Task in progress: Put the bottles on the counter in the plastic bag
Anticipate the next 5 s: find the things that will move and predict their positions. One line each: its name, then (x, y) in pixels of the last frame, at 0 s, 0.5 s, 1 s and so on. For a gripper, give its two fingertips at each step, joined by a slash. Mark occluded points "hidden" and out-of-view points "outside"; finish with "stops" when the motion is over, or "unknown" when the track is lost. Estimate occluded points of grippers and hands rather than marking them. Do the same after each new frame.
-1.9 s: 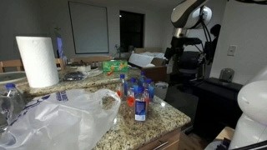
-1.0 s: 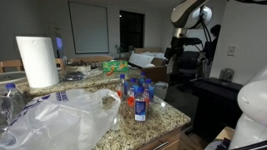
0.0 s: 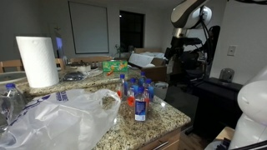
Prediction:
gripper: (176, 62)/(167, 64) (166, 65)/(156, 65) (148, 65)/(139, 65) (137, 70)/(128, 70) (134, 78)/(124, 80) (136, 78)/(124, 81) (136, 83)/(126, 84) (133, 84)/(130, 84) (132, 80)/(130, 80) (136, 77)/(127, 78) (137, 81)/(126, 82)

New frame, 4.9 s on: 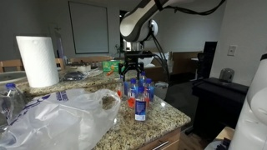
Fiji water bottle: (133, 95) (132, 95) (131, 96) (130, 96) (130, 96) (130, 96) (129, 96) (129, 97) (129, 97) (128, 94) (127, 88)
gripper: (138, 80)/(125, 81) (135, 83)/(128, 84) (130, 82)/(130, 82) (131, 75)/(130, 75) (133, 80)/(125, 80) (134, 84)/(125, 85) (129, 85)/(127, 85) (129, 83)/(125, 84) (132, 83)/(122, 84) (130, 85)/(125, 86) (132, 81)/(126, 82)

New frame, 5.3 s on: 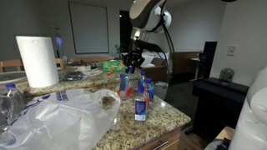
Fiji water bottle: (126, 85) (113, 85) (89, 93) (76, 104) (72, 106) (71, 108) (69, 111) (79, 115) stops
white plastic bag: (60, 121) (60, 121) (59, 120) (58, 120) (56, 120) (53, 120) (51, 121) (51, 120) (55, 123) stops
gripper: (132, 73)/(127, 73) (120, 74)/(116, 72) (98, 84)/(93, 81) (86, 94)/(81, 92) (82, 93)/(74, 91) (84, 97)/(69, 92) (81, 96)/(66, 93) (80, 84)/(66, 81) (86, 70)/(73, 68) (109, 63)/(99, 64) (124, 69)/(113, 72)

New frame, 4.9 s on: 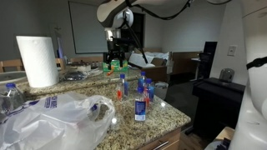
Fiji water bottle: (122, 88) (122, 88) (122, 88) (122, 88) (122, 88) (121, 86) (120, 85) (109, 89) (99, 92) (88, 97) (75, 107)
gripper: (121, 67)/(110, 70) (131, 72)/(119, 73) (129, 76)/(117, 76) (128, 76)/(116, 76) (125, 78)/(118, 78) (124, 77)/(120, 77) (124, 72)/(119, 73) (115, 70)/(110, 70) (108, 75)/(104, 73) (96, 85)/(90, 83) (84, 92)/(78, 91)

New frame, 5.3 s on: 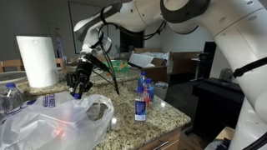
Fiji water bottle: (72, 118) (69, 119) (66, 119) stops
Fiji water bottle: (68, 112) (69, 118) (74, 123) stops
gripper: (79, 99)/(73, 97) (82, 102)/(70, 98) (86, 94)/(70, 90) (102, 75)/(89, 72) (111, 66)/(99, 65) (121, 65)/(106, 65) (144, 77)/(127, 78) (158, 82)/(140, 83) (147, 74)/(131, 72) (144, 86)/(127, 83) (152, 84)/(134, 85)

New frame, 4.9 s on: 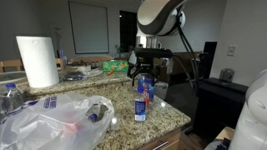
Fiji water bottle: (67, 119) (67, 119) (67, 119) (67, 119) (67, 119) (67, 119) (60, 120) (49, 121) (38, 123) (32, 124) (29, 124)
Fiji water bottle: (74, 124) (74, 124) (74, 124) (74, 124) (74, 124) (74, 124) (73, 125) (72, 127) (72, 129) (71, 130) (71, 131)
Fiji water bottle: (140, 105) (140, 105) (140, 105) (135, 100) (127, 92) (109, 90) (94, 95) (81, 104) (68, 113) (55, 123) (45, 131)
white plastic bag: (54, 123) (54, 123) (54, 123) (54, 123) (54, 123) (54, 123) (53, 123) (52, 124) (51, 124) (49, 125) (47, 126)
gripper: (152, 86)/(134, 86) (151, 86)/(133, 86) (148, 91)/(135, 92) (142, 91)/(136, 92) (135, 82)/(129, 82) (118, 76)/(112, 75) (95, 87)/(89, 85) (82, 97)/(77, 94) (82, 100)/(76, 97) (70, 109)/(64, 105) (71, 114)/(59, 107)

